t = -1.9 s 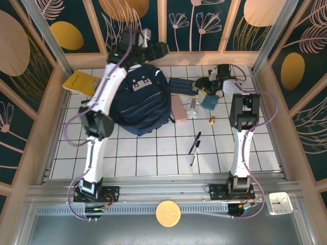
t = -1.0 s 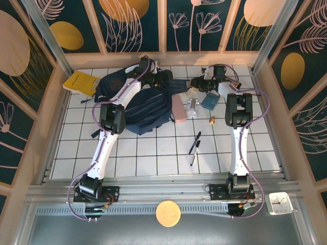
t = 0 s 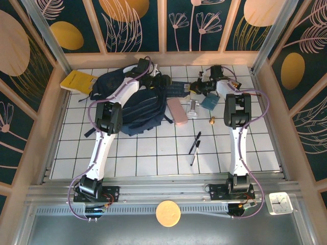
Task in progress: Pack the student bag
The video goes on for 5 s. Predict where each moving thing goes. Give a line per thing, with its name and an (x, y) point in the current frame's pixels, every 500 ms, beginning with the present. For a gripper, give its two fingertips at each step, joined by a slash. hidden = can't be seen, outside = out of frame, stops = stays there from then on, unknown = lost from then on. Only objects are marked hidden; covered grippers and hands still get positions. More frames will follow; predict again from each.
navy backpack: (129, 100) (128, 101) (128, 100) (129, 100) (134, 102) (139, 104) (142, 104) stops
dark blue book: (176, 89) (179, 87) (187, 76) (186, 78) (175, 89) (165, 99) (155, 103) (151, 99) hidden hidden hidden
pink pencil case: (177, 111) (177, 114) (177, 114) (178, 114) (180, 115) (182, 115) (184, 115) stops
robot's left gripper: (156, 85)/(168, 83) (138, 94)/(155, 96) (135, 108)/(149, 117) (147, 109)/(147, 110) (147, 83)/(147, 83) (148, 80)/(148, 80) (153, 81)/(153, 81) (154, 78)/(163, 78) (104, 96)/(116, 84) (87, 94)/(92, 78) (85, 93)/(91, 80)
robot's right gripper: (188, 90)/(188, 90) (189, 85)/(189, 85) (196, 70)/(196, 70) (197, 72)/(197, 72) (199, 83)/(199, 83) (179, 95)/(179, 95) (165, 98)/(165, 98) (162, 97)/(169, 103) (184, 99)/(195, 104) (180, 102)/(189, 106) (179, 101)/(188, 106)

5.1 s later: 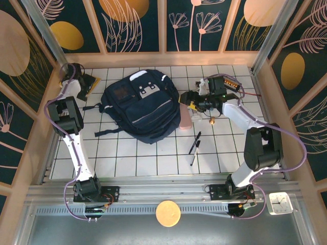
yellow book: (81, 83) (82, 83) (84, 86) (86, 90) (87, 93) (87, 93) (87, 93) (88, 93) (87, 94) (84, 103) (86, 118)
robot's left gripper: (85, 96)/(91, 83) (83, 97)/(88, 87) (85, 93)/(85, 92) (85, 88)/(85, 87) (73, 94)/(76, 84) (73, 95)/(76, 83) (77, 103)/(80, 91) (79, 104)/(80, 99) (79, 101)/(79, 100) (72, 89)/(72, 89) (80, 106)/(80, 105)
robot's right gripper: (179, 101)/(188, 106) (179, 99)/(187, 104) (179, 96)/(188, 101) (164, 98)/(173, 101) (144, 96)/(154, 99) (147, 103)/(156, 106) (155, 97)/(163, 101) (158, 98)/(166, 103) (165, 95)/(173, 101) (156, 98)/(163, 102) (129, 103)/(136, 107)

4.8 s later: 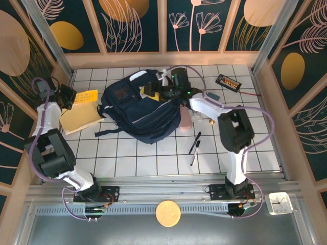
yellow book: (81, 111) (92, 128) (93, 132) (92, 132) (92, 132) (96, 134) (101, 135) (111, 135) (146, 126) (181, 116) (208, 109)
robot's left gripper: (74, 94)/(74, 94) (88, 119)/(89, 118) (86, 128)/(89, 123) (77, 130)/(84, 120) (78, 133)/(85, 126) (84, 132)/(86, 129) (87, 133)/(89, 130) (65, 116)/(76, 104) (73, 105)/(88, 94) (140, 105)/(157, 111) (156, 109)/(166, 117)
robot's right gripper: (141, 92)/(148, 96) (121, 109)/(128, 115) (109, 117)/(117, 123) (101, 130)/(111, 132) (99, 130)/(110, 132) (101, 130)/(110, 133) (106, 133)/(107, 133) (108, 135)/(109, 135) (134, 111)/(135, 111) (210, 105)/(211, 105) (209, 113)/(210, 114)

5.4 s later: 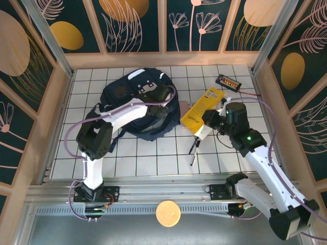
navy backpack: (141, 104) (145, 111) (147, 114) (146, 114) (143, 112) (141, 108) (138, 105) (137, 102) (138, 100) stops
yellow book: (203, 111) (175, 117) (158, 116) hidden hidden hidden hidden hidden hidden hidden hidden
pink pencil case: (185, 115) (185, 115) (185, 115) (186, 115) (187, 114) (188, 113) (189, 113) (190, 112) stops
robot's left gripper: (159, 109)/(159, 109) (158, 97)/(158, 97) (159, 97)/(160, 97) (160, 99)/(166, 100) (104, 111)/(122, 106) (113, 121)/(121, 117) (117, 124)/(118, 124) (120, 121)/(121, 120) (126, 112)/(126, 111) stops
robot's right gripper: (203, 114)/(204, 115) (178, 116)/(179, 116) (155, 110)/(159, 114) (168, 114)/(179, 119) (164, 134)/(177, 141) (169, 133)/(176, 138) (171, 102)/(180, 106) (155, 116)/(168, 117) (134, 132)/(144, 133) (135, 118)/(141, 121) (136, 116)/(140, 119)

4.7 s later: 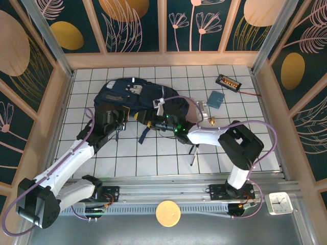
navy backpack: (140, 100) (140, 100) (140, 100) (139, 101) (136, 105) (133, 108) (130, 110) (129, 110) (131, 109) (132, 108) (135, 107)
robot's left gripper: (128, 110)/(128, 110) (128, 110)/(128, 110) (129, 110)/(129, 110) (129, 111)/(129, 111) (127, 118)/(127, 118) (113, 127)/(113, 126) (116, 133)/(122, 119) (144, 142)/(150, 130) (145, 134)/(145, 134) (126, 137)/(127, 137) (105, 123)/(114, 119)
robot's right gripper: (136, 116)/(141, 119) (137, 116)/(140, 119) (140, 119)/(142, 120) (142, 121)/(142, 121) (154, 127)/(154, 127) (171, 132)/(171, 132) (160, 137)/(160, 137) (158, 137)/(158, 137) (162, 135)/(162, 135) (166, 127)/(166, 127) (149, 142)/(149, 142)

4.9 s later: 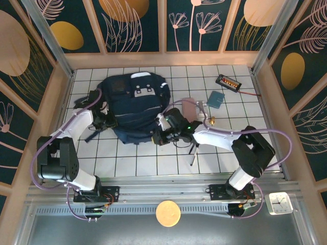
navy backpack: (134, 107) (138, 108) (138, 108) (134, 111) (130, 112) (127, 113) (128, 115) stops
robot's left gripper: (111, 126)/(114, 125) (120, 144)/(127, 130) (130, 142)/(131, 134) (119, 139)/(120, 138) (119, 141)/(120, 139) (116, 143)/(119, 139) (102, 129)/(117, 119) (101, 124)/(119, 117) (104, 128)/(120, 122) (104, 128)/(121, 122) (104, 131)/(121, 125)
robot's right gripper: (153, 140)/(153, 140) (142, 139)/(142, 139) (139, 143)/(140, 143) (155, 135)/(155, 135) (170, 116)/(170, 116) (168, 111)/(171, 110) (166, 104)/(173, 99) (158, 107)/(160, 98) (155, 109)/(155, 102) (156, 112)/(157, 105) (158, 114)/(158, 104)

